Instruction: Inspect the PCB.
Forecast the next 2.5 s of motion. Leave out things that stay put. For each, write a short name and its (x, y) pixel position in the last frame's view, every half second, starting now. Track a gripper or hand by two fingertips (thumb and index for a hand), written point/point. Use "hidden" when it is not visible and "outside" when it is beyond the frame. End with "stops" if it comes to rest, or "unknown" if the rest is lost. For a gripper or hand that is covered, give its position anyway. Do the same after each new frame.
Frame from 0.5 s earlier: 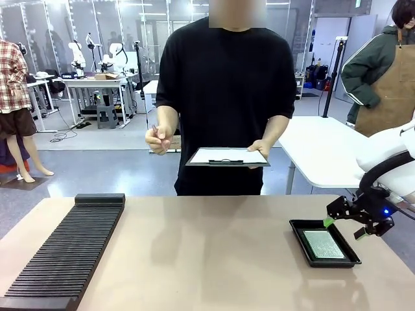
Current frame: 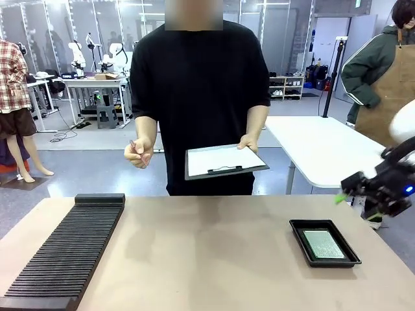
clipboard with white paper: (224, 161) (229, 167) (222, 161) (230, 155) (236, 152) (238, 152)
pink pen: (139, 153) (138, 156) (150, 134) (175, 118) (188, 103) (205, 100)
hand on the left: (141, 152)/(141, 157) (141, 156)/(142, 161) (142, 133)/(158, 135) (174, 111)/(185, 117) (179, 83)/(196, 101) (204, 99)/(215, 105)
hand on the right: (238, 148)/(245, 157) (240, 150)/(246, 159) (237, 151)/(243, 161) (247, 149)/(246, 165) (253, 147)/(251, 159) (255, 146)/(253, 159)
robot's right gripper: (368, 211)/(342, 193) outside outside outside stops

